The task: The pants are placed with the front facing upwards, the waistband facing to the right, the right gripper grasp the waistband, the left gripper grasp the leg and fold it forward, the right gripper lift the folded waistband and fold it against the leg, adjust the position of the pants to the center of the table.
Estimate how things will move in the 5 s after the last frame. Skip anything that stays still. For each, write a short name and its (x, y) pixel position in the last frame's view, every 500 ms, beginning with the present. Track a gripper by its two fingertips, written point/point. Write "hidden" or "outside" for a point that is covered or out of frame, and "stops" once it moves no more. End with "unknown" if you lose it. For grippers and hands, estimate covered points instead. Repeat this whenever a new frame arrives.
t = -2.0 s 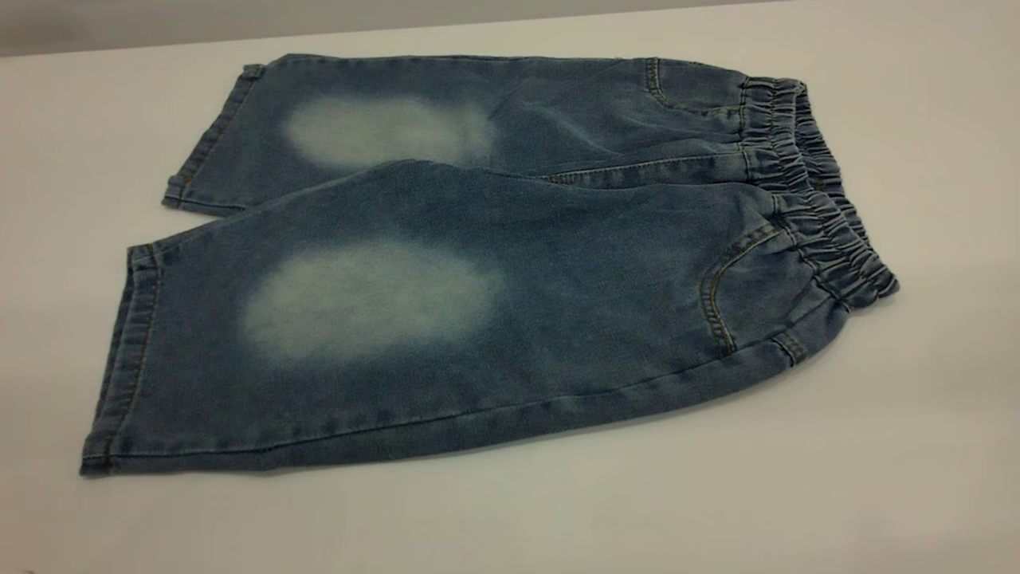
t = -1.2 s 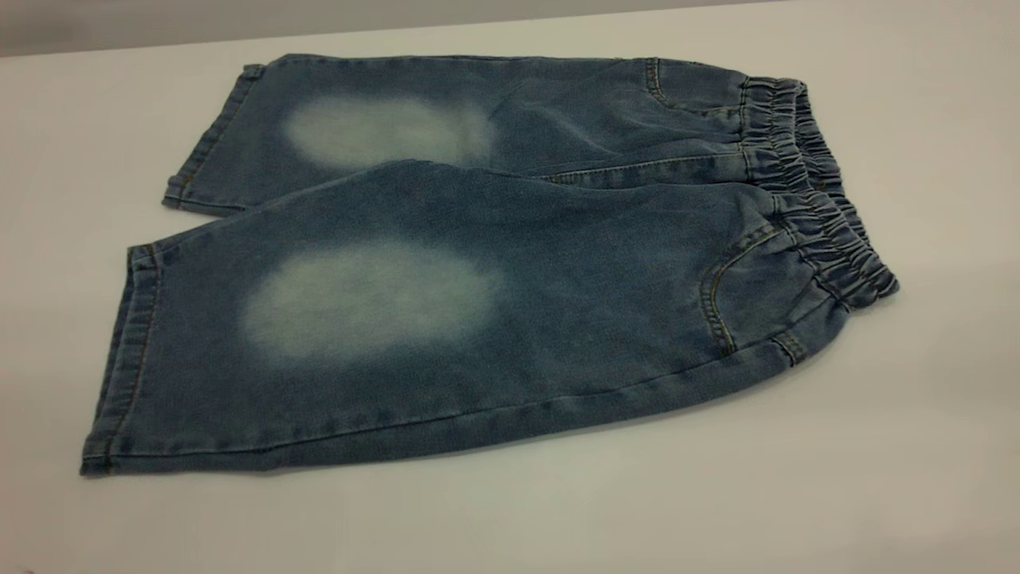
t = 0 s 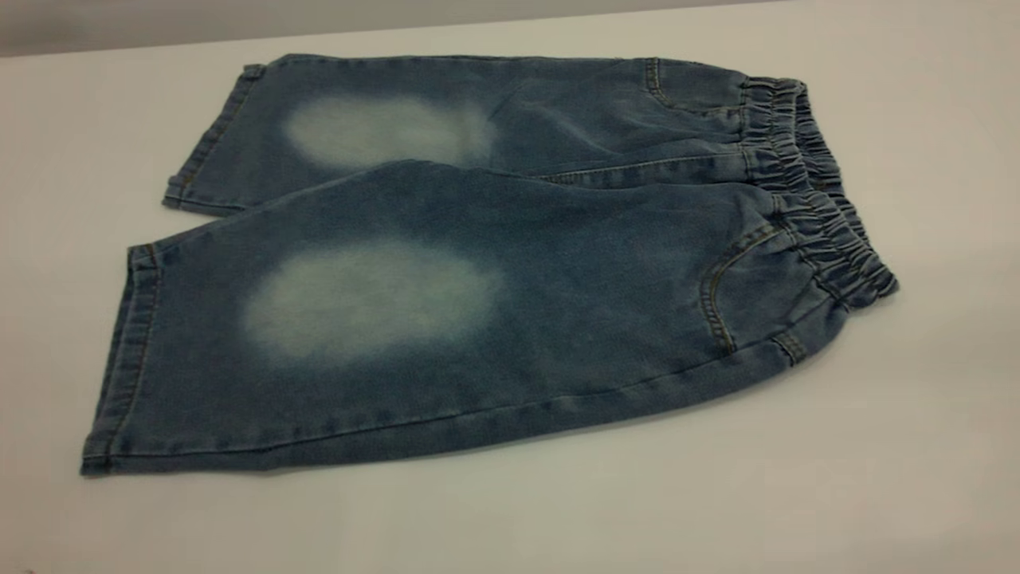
left gripper: outside outside (2, 64)/(14, 33) (114, 155)/(131, 126) (136, 162)/(153, 133) (139, 163)/(156, 134) (139, 163)/(156, 134) (137, 169)/(156, 140) (136, 174)/(156, 146) stops
right gripper: outside outside outside (931, 221)/(996, 241) (882, 225)/(958, 253) (878, 248)/(937, 292) (856, 268)/(906, 318) (835, 264)/(875, 315) (835, 257)/(871, 301) (845, 258)/(883, 297) (859, 263)/(905, 298)

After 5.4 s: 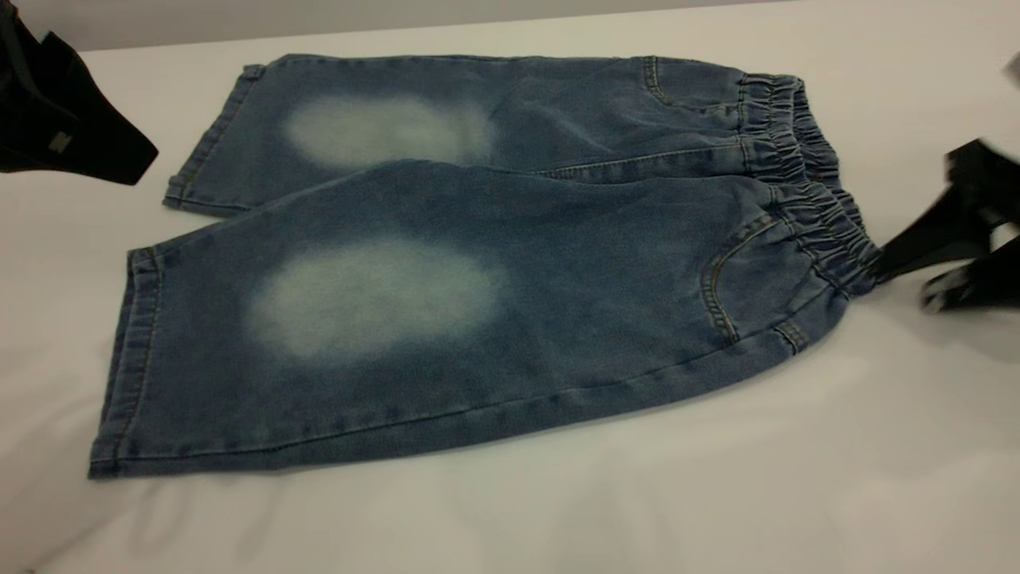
left gripper: (135, 182)/(156, 153) (135, 184)/(155, 155) (135, 186)/(155, 157) (134, 189)/(155, 160) (134, 192)/(155, 164) (134, 193)/(155, 164) (137, 192)/(157, 163) (138, 193)/(158, 164) (92, 294)/(113, 271) (91, 396)/(112, 379) (110, 443)/(123, 415)
right gripper: (870, 268)/(923, 298) (880, 189)/(933, 232) (879, 172)/(931, 222) (867, 229)/(921, 275) (854, 235)/(901, 283) (850, 233)/(896, 281) (833, 218)/(879, 270) (823, 211)/(865, 261) (829, 221)/(850, 246) (828, 220)/(841, 237) (827, 218)/(840, 236)

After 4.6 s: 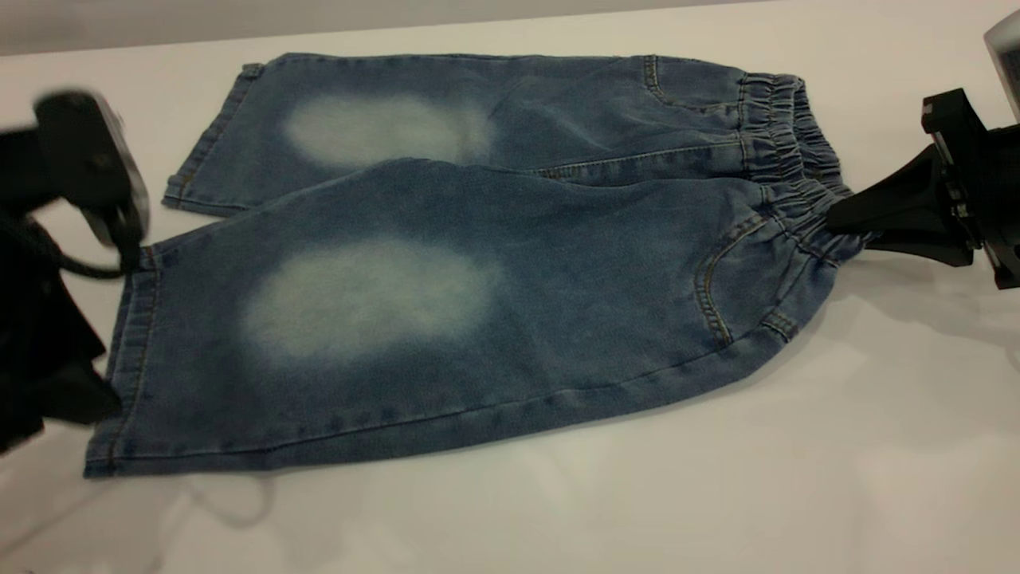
blue denim pants: (462, 255) (462, 255) (462, 255) (462, 255) (465, 265) (470, 280) (507, 216) (469, 162) (487, 161) (516, 166) (541, 172)
left gripper: (99, 419)/(120, 405) (115, 452)/(125, 419) (127, 469)/(130, 431) (134, 463)/(135, 440) (114, 411)/(118, 395) (21, 365)/(23, 345) (32, 100)/(35, 78) outside outside outside (208, 161)/(229, 100)
right gripper: (827, 218)/(840, 236) (827, 218)/(840, 236) (826, 217)/(839, 235) (825, 212)/(837, 231) (826, 244)/(842, 264) (898, 239)/(913, 268) (910, 232)/(927, 262) (910, 195)/(926, 224) (917, 155)/(932, 184) (925, 115)/(940, 145) (930, 80)/(945, 112)

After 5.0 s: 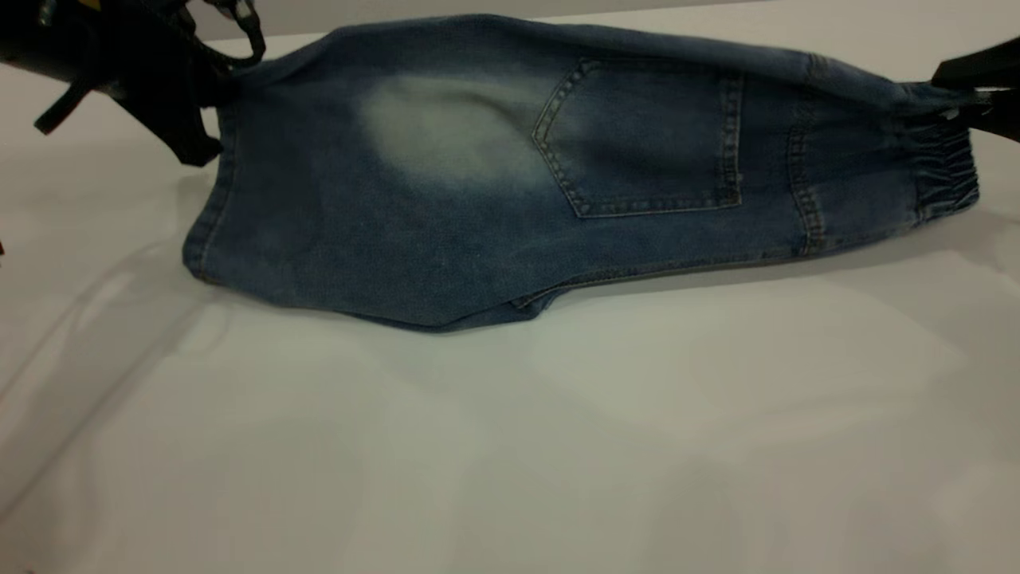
blue denim pants: (542, 171) (537, 187) (534, 199) (534, 199) (534, 199) (534, 199) (534, 199) (533, 198) (527, 197) (520, 189) (509, 180)
left gripper: (207, 161)/(228, 99) (217, 166)/(245, 115) (234, 166)/(269, 123) (277, 170)/(311, 127) (325, 180)/(360, 136) (429, 201)/(458, 155) (508, 214)/(530, 169) (532, 224)/(554, 179) (546, 250)/(566, 202) (579, 267)/(597, 219) (576, 268)/(592, 217)
right gripper: (932, 78)/(947, 108) (904, 103)/(928, 157) (880, 128)/(910, 204) (888, 111)/(929, 177) (866, 110)/(906, 179) (860, 112)/(909, 182) (863, 115)/(913, 180) (875, 120)/(908, 155) (865, 85)/(885, 99) (829, 0)/(845, 6) outside

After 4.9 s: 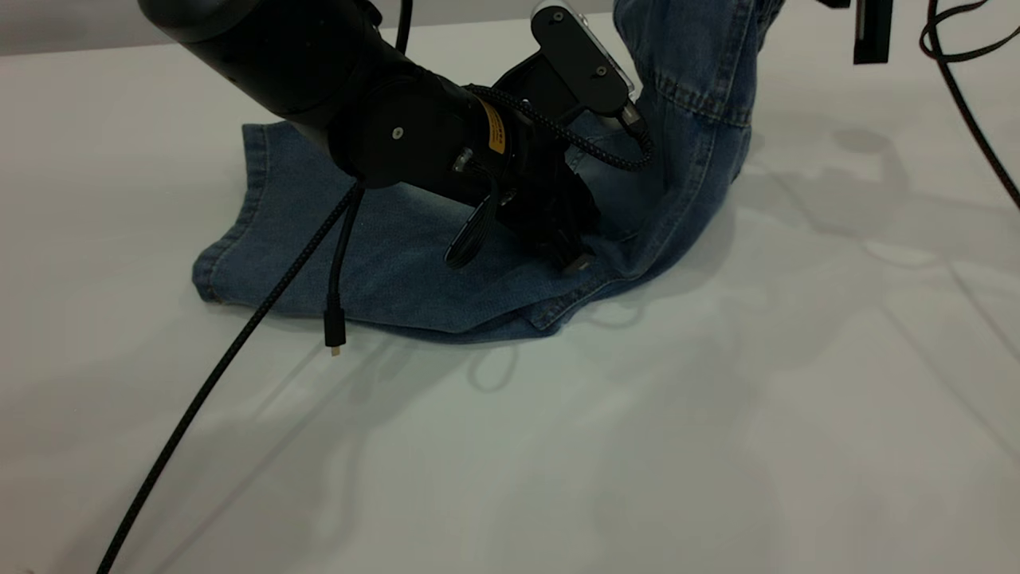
blue denim pants: (510, 180) (507, 179) (511, 181) (512, 182) (502, 183) (490, 185) (482, 188) (474, 191) (460, 194) (449, 198) (435, 219)
left gripper: (577, 268)/(594, 222) (573, 265)/(586, 202) (560, 206)/(571, 148) (497, 188)/(507, 135) (461, 221)/(470, 170) outside outside outside outside outside outside
right gripper: outside outside outside outside outside outside outside outside outside (265, 29)/(287, 35) (247, 9)/(302, 28)

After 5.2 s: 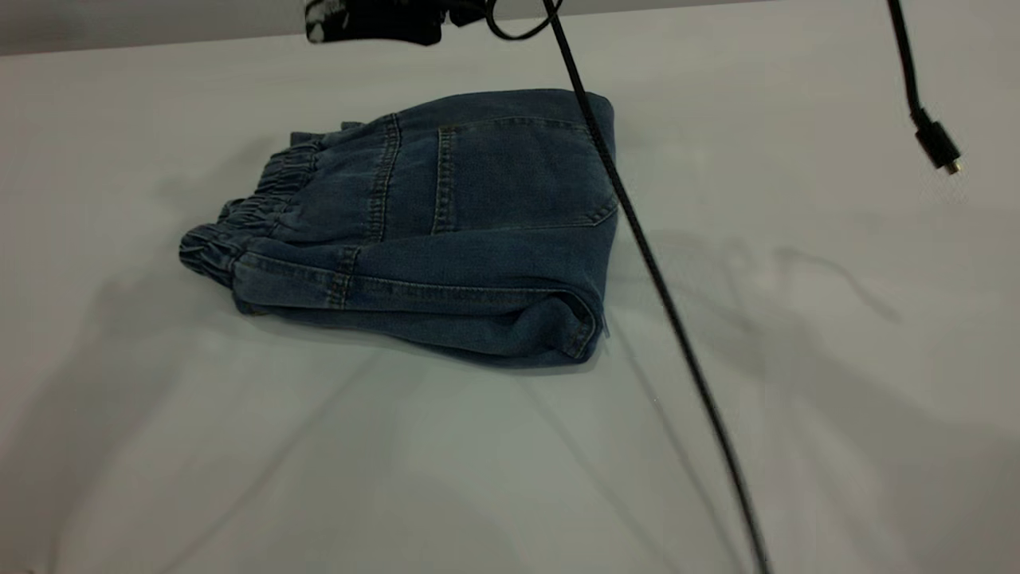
blue denim pants: (430, 228) (430, 228) (430, 228) (430, 228) (430, 230) (430, 250) (491, 260) stops
right gripper: (239, 0)/(309, 25) (219, 78)/(317, 92) (373, 163)/(467, 142) (359, 191)/(456, 187) (290, 234)/(384, 265) (308, 291)/(406, 311) (400, 333)/(499, 314) outside outside outside outside

